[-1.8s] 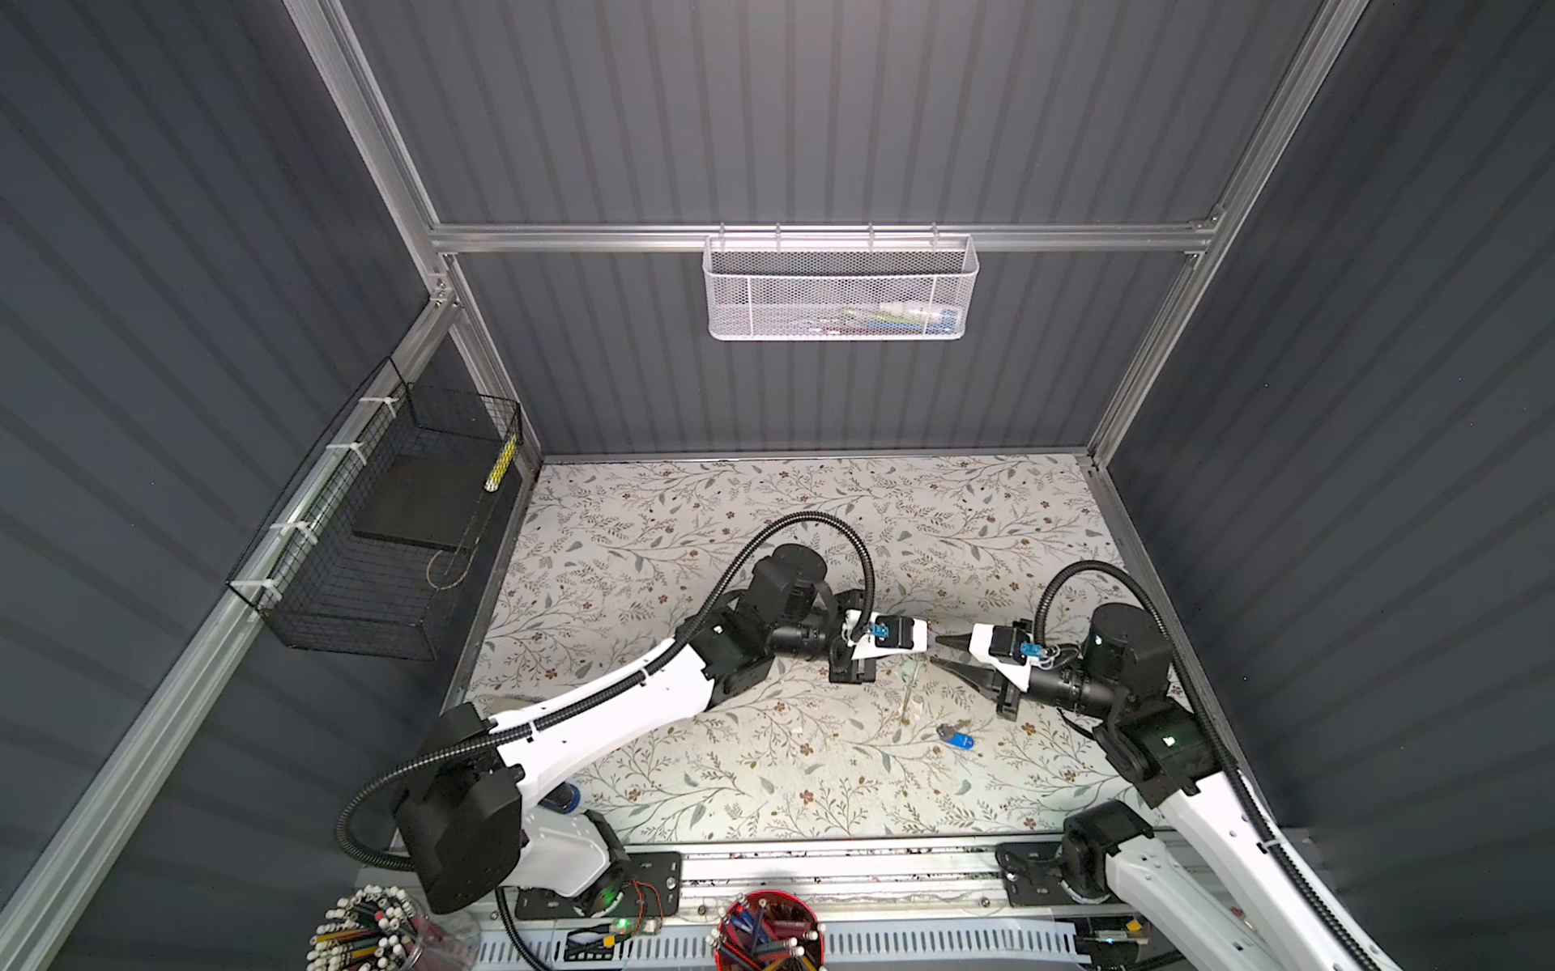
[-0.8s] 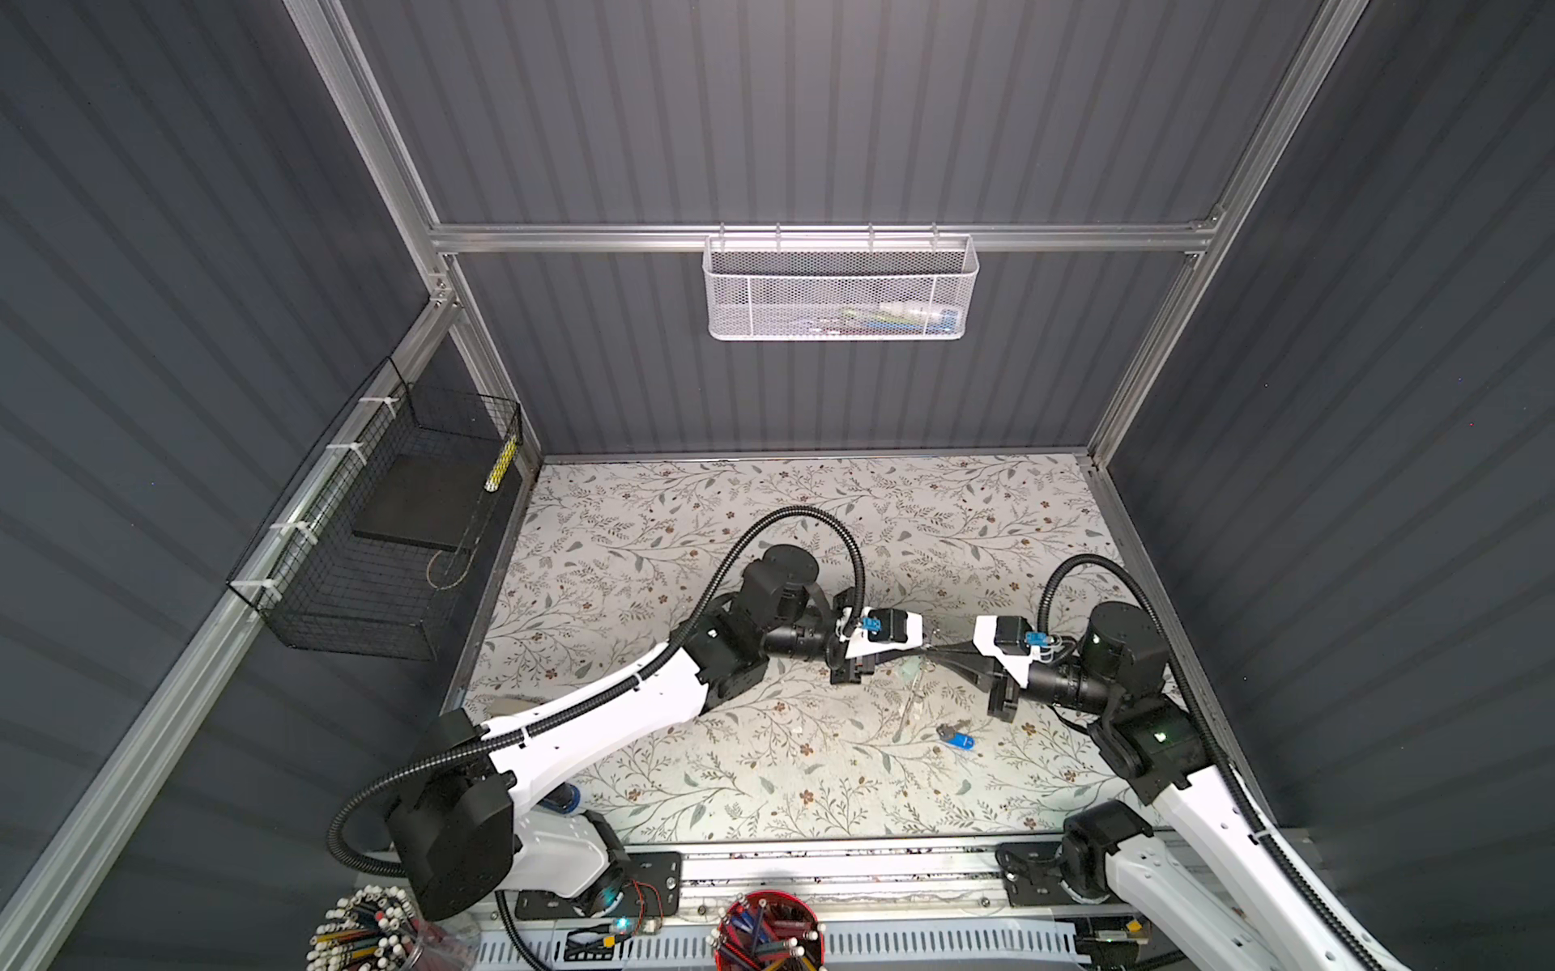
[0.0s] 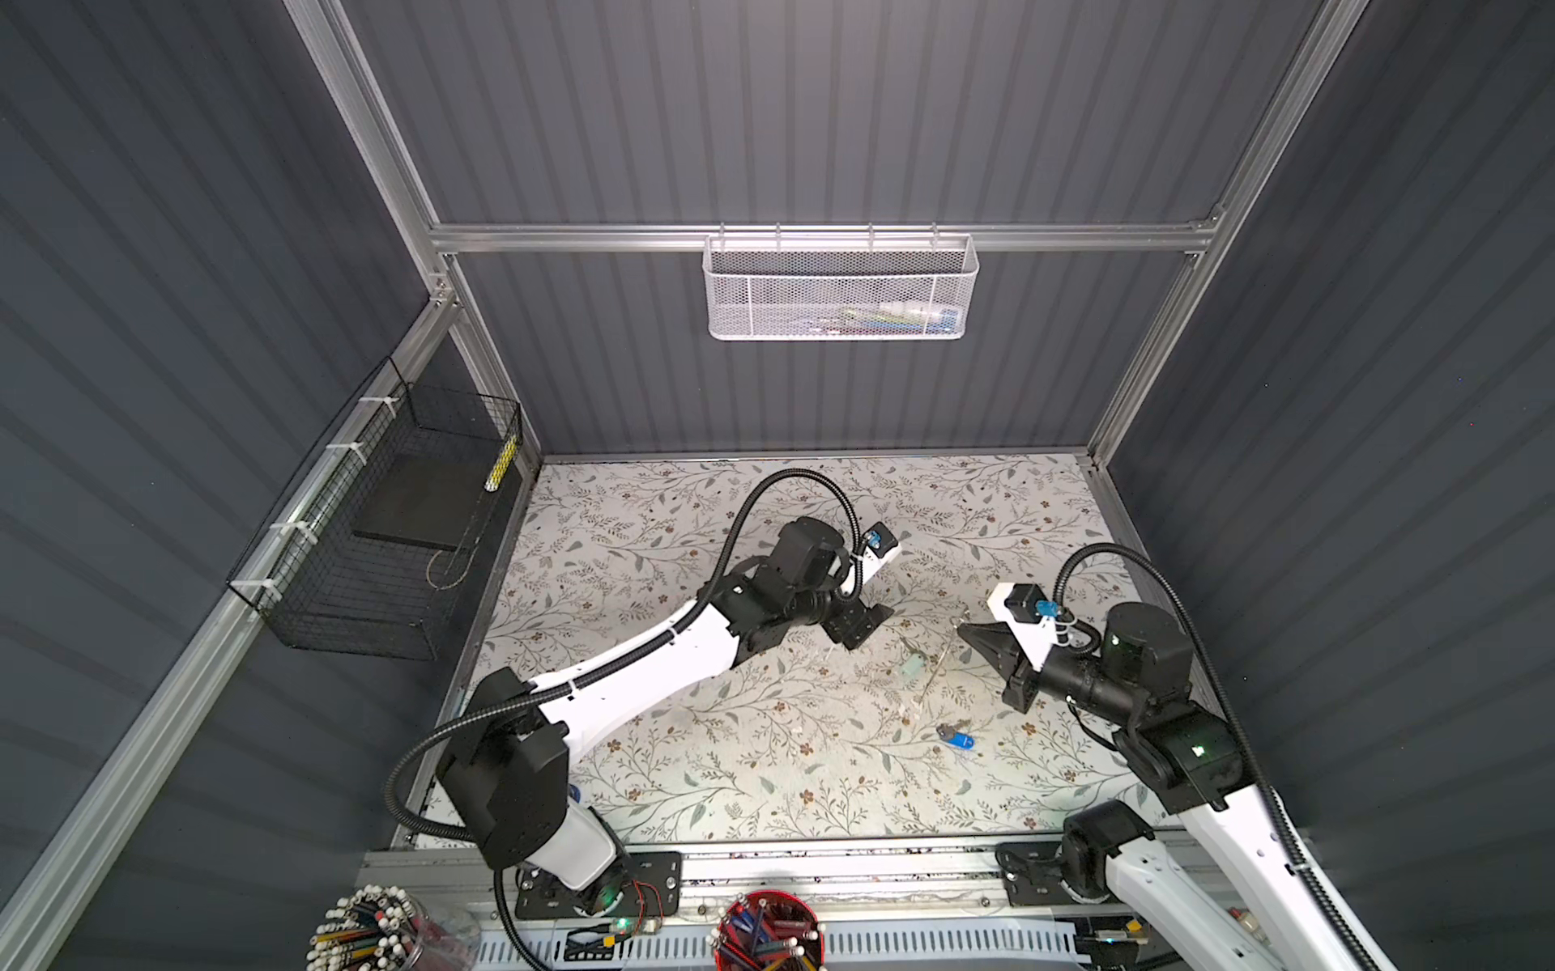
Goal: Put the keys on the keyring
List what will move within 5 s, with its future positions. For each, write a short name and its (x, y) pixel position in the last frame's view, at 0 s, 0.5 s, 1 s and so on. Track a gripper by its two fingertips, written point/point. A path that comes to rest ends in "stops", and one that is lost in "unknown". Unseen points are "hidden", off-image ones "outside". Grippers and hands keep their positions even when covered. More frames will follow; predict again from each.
large metal keyring: (938, 665) (962, 670) (989, 648) (995, 646) (992, 646) (984, 639) (979, 636) stops
pale green key: (914, 663) (914, 665) (914, 665) hidden hidden hidden (889, 639) stops
robot's left gripper: (854, 570)/(889, 612) (862, 598)/(894, 637) (875, 599)/(909, 631) (895, 623)/(930, 662) (896, 618)/(929, 660) (833, 611)/(867, 648) (846, 613)/(868, 640) (870, 635)/(884, 651) (873, 640)/(885, 653) stops
robot's right gripper: (960, 630)/(961, 630) (989, 636)/(989, 636) (1018, 631)/(1018, 630) (1029, 624)/(1029, 624) (1029, 623)/(1030, 623) (1016, 613)/(1016, 613) (1012, 611)/(1012, 611) (1007, 615)/(1007, 615) stops

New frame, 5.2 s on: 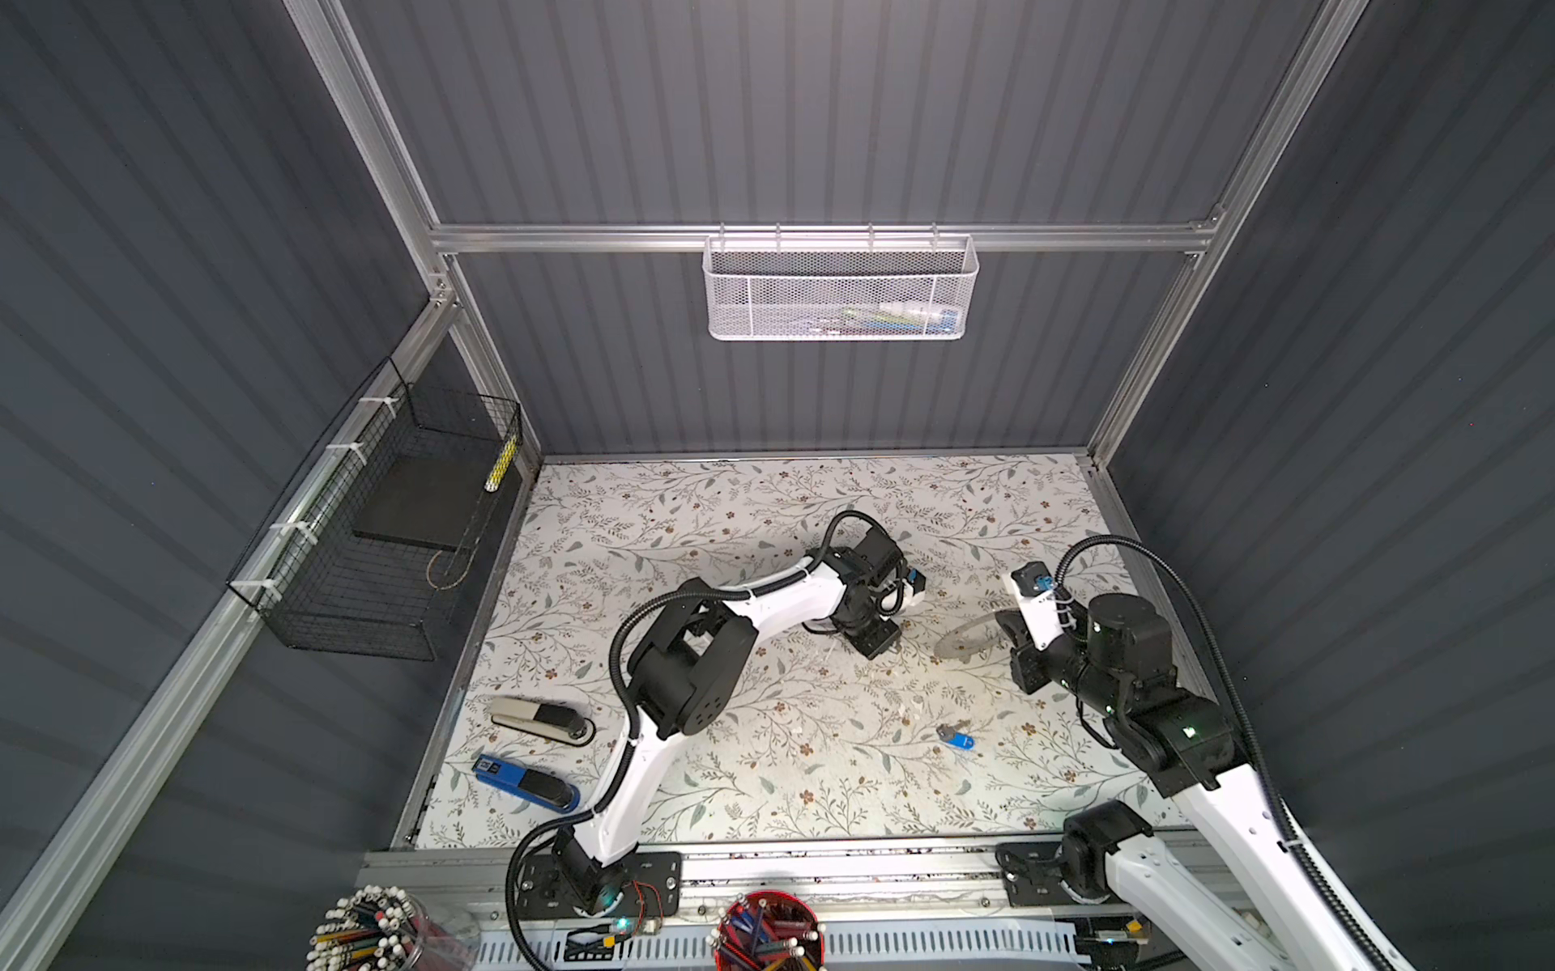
large metal keyring: (969, 641) (965, 646) (955, 650) (946, 656) (943, 663) (946, 666) (948, 666) (945, 662) (941, 658) (940, 664) (924, 663)
pale green key: (892, 641) (896, 631) (902, 616) (913, 609) (937, 621) (947, 626) (948, 627) (946, 627) (943, 629) (941, 631) (926, 624)
robot's left gripper: (882, 648)/(884, 650) (877, 631)/(878, 631) (887, 589)/(887, 590) (915, 607)/(916, 608) (935, 621)/(935, 621) (946, 626)/(946, 627) (942, 627)/(942, 628) (932, 625)/(932, 626) (938, 629)/(938, 630) (929, 621)/(935, 637) (911, 595)/(919, 627)
robot's right gripper: (999, 616)/(1000, 616) (990, 621)/(990, 621) (968, 616)/(968, 616) (961, 622)/(961, 621) (958, 627)/(958, 627) (958, 624)/(958, 624) (958, 625)/(958, 625) (957, 626)/(957, 626) (959, 626)/(959, 625) (956, 625)/(956, 625) (937, 626)/(937, 626)

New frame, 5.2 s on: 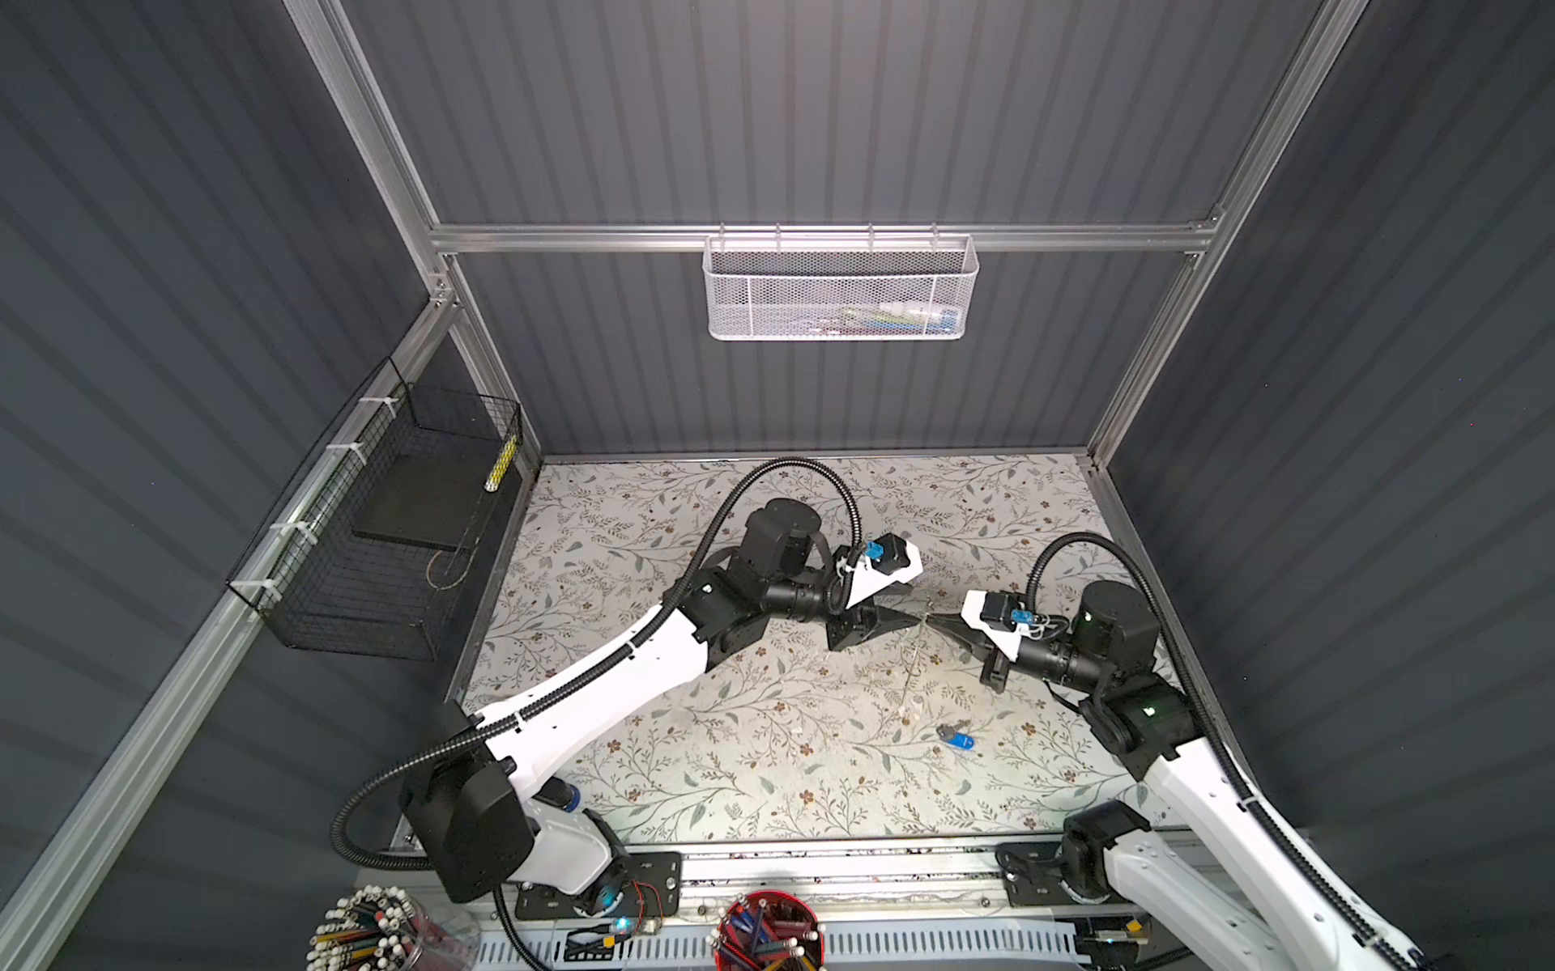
large metal keyring: (918, 663) (908, 665) (904, 665) (910, 647) (915, 641) (909, 643) (917, 638) (919, 635) (921, 632) (931, 623) (951, 621)
robot's right gripper: (928, 619)/(928, 619) (914, 618)/(914, 618) (913, 620)/(913, 620) (918, 618)/(923, 593) (925, 609)/(930, 588) (925, 607)/(927, 596) (924, 604)/(924, 604) (925, 589)/(925, 589) (925, 585)/(926, 584) (931, 577)/(932, 577) (934, 571)/(934, 570)

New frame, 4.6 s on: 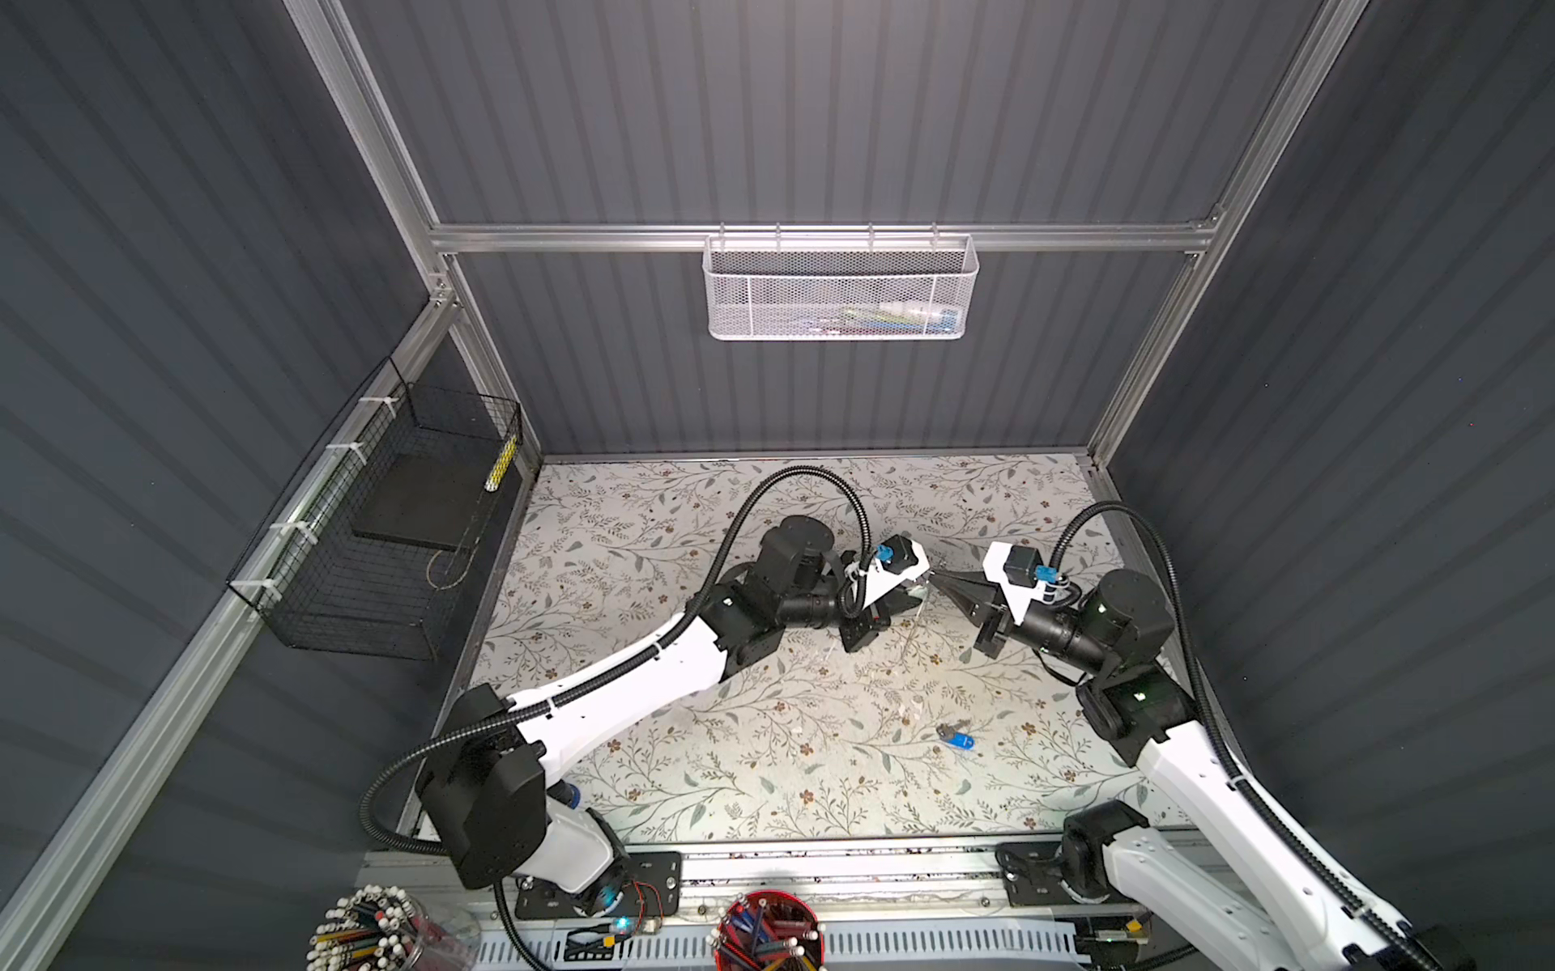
large metal keyring: (933, 621) (955, 621) (918, 624) (911, 631) (921, 635) (921, 640) (914, 637) (913, 631) stops
robot's left gripper: (919, 601)/(920, 603) (930, 602)/(933, 612) (868, 588)/(881, 615) (906, 575)/(914, 597) (913, 587)/(917, 601) (915, 590)/(916, 595) stops
robot's right gripper: (932, 575)/(932, 575) (934, 570)/(934, 570) (929, 575)/(929, 574) (925, 582)/(925, 581) (922, 587)/(922, 587) (921, 591)/(921, 590) (922, 597)/(929, 577) (931, 591)/(938, 573) (930, 610)/(936, 595) (919, 603)/(924, 591) (918, 596)/(920, 593)

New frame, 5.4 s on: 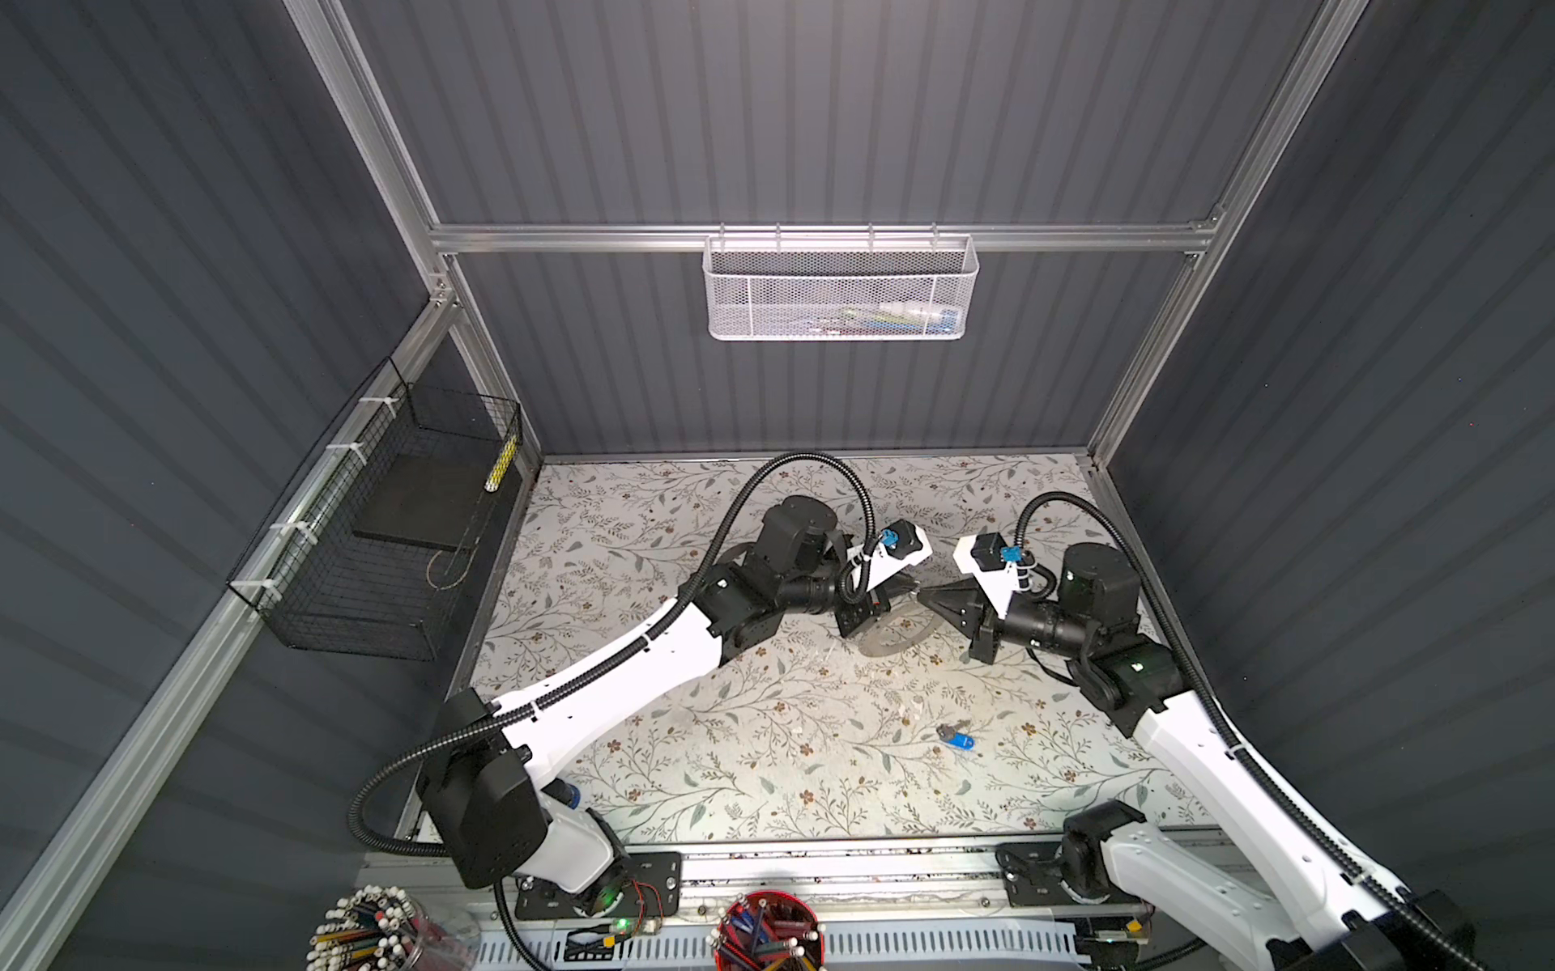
robot's left gripper: (911, 582)/(912, 584) (909, 584)/(910, 585) (900, 586)/(901, 588) (908, 591)/(909, 593) (874, 586)/(884, 609) (880, 571)/(889, 595) (906, 584)/(910, 601) (896, 567)/(903, 590) (904, 579)/(908, 595) (907, 588)/(907, 589) (909, 570)/(909, 570)

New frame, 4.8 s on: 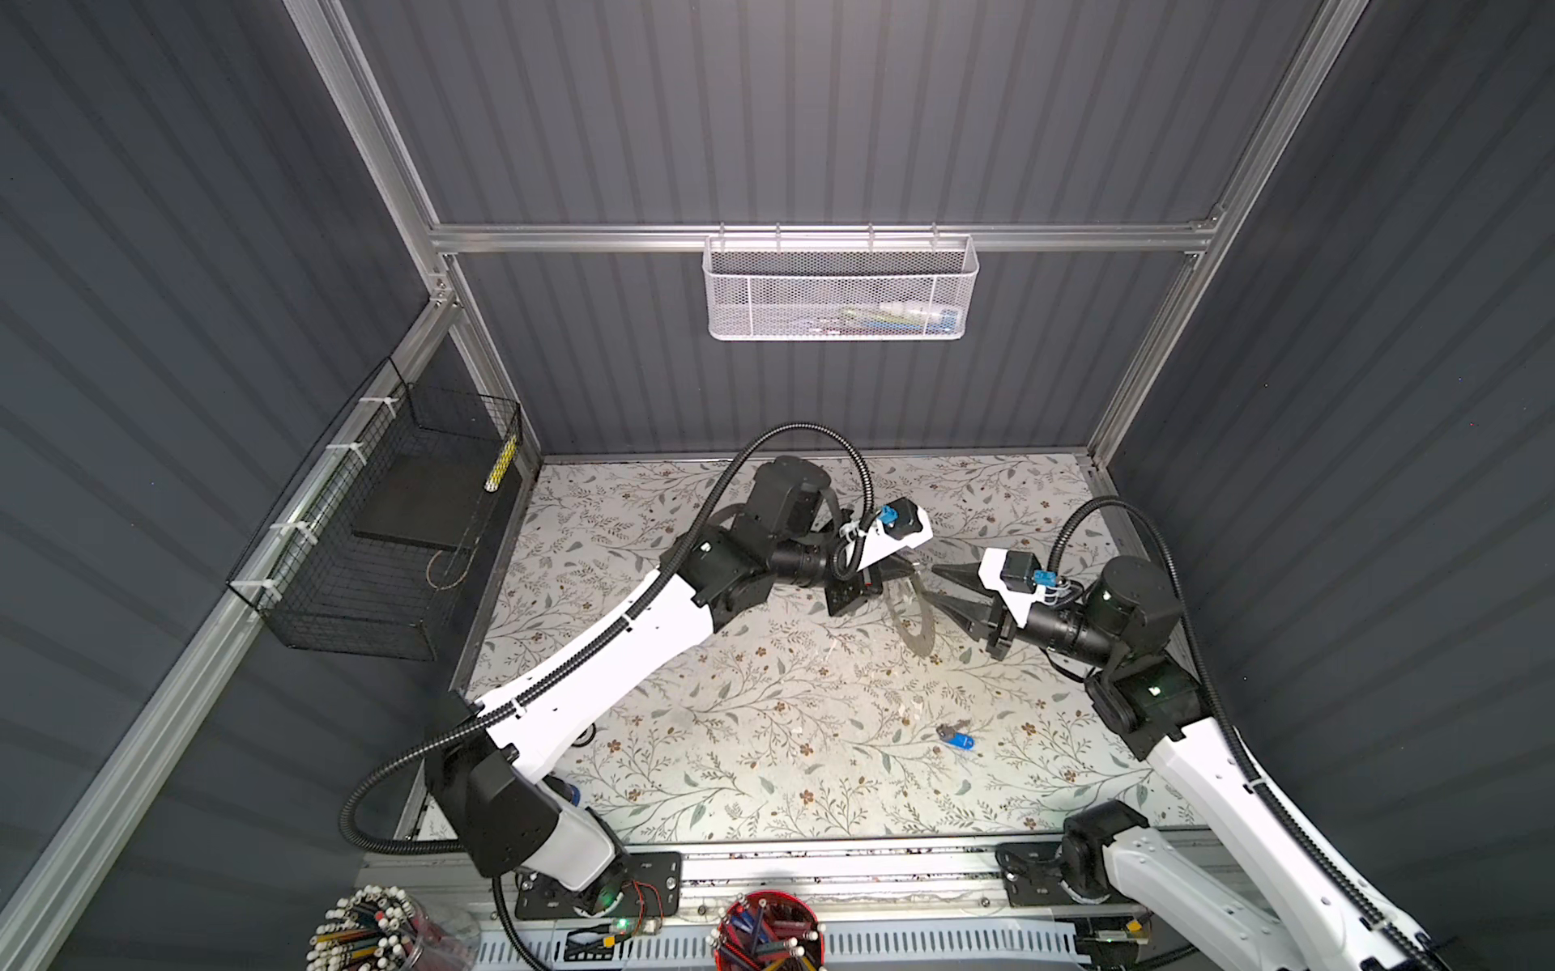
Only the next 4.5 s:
large metal keyring: (909, 609) (905, 638) (904, 642) (903, 642) (901, 639) (903, 620) (922, 616) (926, 614) (915, 615) (904, 617)
robot's left gripper: (910, 569)/(910, 569) (910, 589)/(910, 590) (909, 588)/(909, 588) (905, 591)/(905, 592) (879, 566)/(886, 596) (892, 577)/(901, 601) (916, 586)/(921, 598) (919, 590)/(920, 592) (923, 591)/(924, 594) (882, 562)/(891, 582)

